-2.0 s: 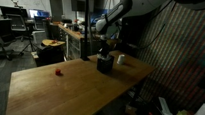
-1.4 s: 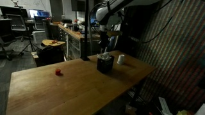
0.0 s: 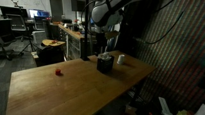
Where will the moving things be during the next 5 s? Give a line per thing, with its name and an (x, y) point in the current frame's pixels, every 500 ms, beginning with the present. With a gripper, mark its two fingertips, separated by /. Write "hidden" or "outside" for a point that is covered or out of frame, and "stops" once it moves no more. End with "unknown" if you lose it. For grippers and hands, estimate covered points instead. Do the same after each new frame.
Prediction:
gripper: (103, 52)/(98, 56) (100, 54)/(95, 58) (102, 54)/(98, 59) (100, 57)/(98, 60) (99, 58)/(99, 58) (99, 55)/(99, 56) (103, 52)/(102, 52) (104, 55)/(104, 55) (105, 59)/(104, 59) (105, 60)/(105, 60) (104, 58)/(102, 60)

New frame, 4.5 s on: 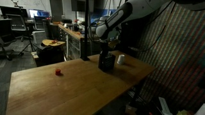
black perforated basket: (107, 62) (105, 62) (103, 63) stops
crumpled white cloth: (107, 57) (106, 57) (104, 56) stops
gripper: (105, 60)/(105, 60) (105, 58)/(102, 60) (102, 50)/(98, 54) (101, 46)/(96, 49) (102, 45)/(97, 49) (103, 48)/(99, 51) (103, 50)/(100, 52) (102, 51)/(102, 52) (104, 50)/(101, 52) (106, 49)/(101, 52) (107, 50)/(102, 53)

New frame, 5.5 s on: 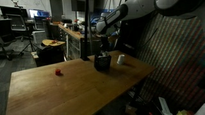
gripper: (106, 52)/(104, 53) (105, 53)/(105, 53) (105, 51)/(105, 51) (105, 50)/(105, 50) (105, 53)/(105, 53) (105, 58)/(105, 58) (105, 59)/(105, 60) (106, 62)/(106, 62) (107, 61)/(105, 62) (107, 54)/(102, 57) (107, 48)/(101, 51)

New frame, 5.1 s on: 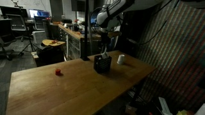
crumpled white cloth: (104, 57) (104, 57) (104, 57) (104, 57) (104, 57) (104, 57) (104, 56) (103, 57) (103, 59) (102, 61) (102, 62)
gripper: (107, 48)/(101, 51) (107, 50)/(102, 53) (106, 52)/(102, 54) (105, 53)/(103, 54) (104, 53)/(104, 54) (104, 53)/(104, 53) (104, 50)/(103, 51) (102, 53)/(102, 53) (102, 57)/(102, 57) (103, 62)/(102, 62) (104, 64)/(104, 64)

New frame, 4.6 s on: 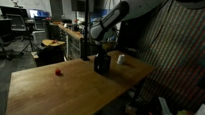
gripper: (103, 63)/(103, 63) (104, 64)/(104, 64) (105, 63)/(104, 64) (104, 58)/(103, 58) (103, 55)/(103, 55) (105, 58)/(105, 59) (107, 63)/(107, 63) (109, 65)/(107, 65) (109, 61)/(105, 63) (109, 54)/(102, 57) (108, 54)/(101, 57)

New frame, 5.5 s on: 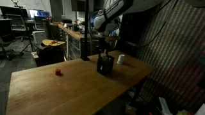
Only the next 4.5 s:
gripper: (107, 54)/(100, 57) (105, 54)/(100, 56) (106, 53)/(100, 56) (106, 53)/(100, 55) (106, 53)/(101, 55) (107, 54)/(101, 56) (105, 55)/(102, 57) (103, 56)/(103, 56) (104, 56)/(104, 56) (106, 56)/(106, 56)

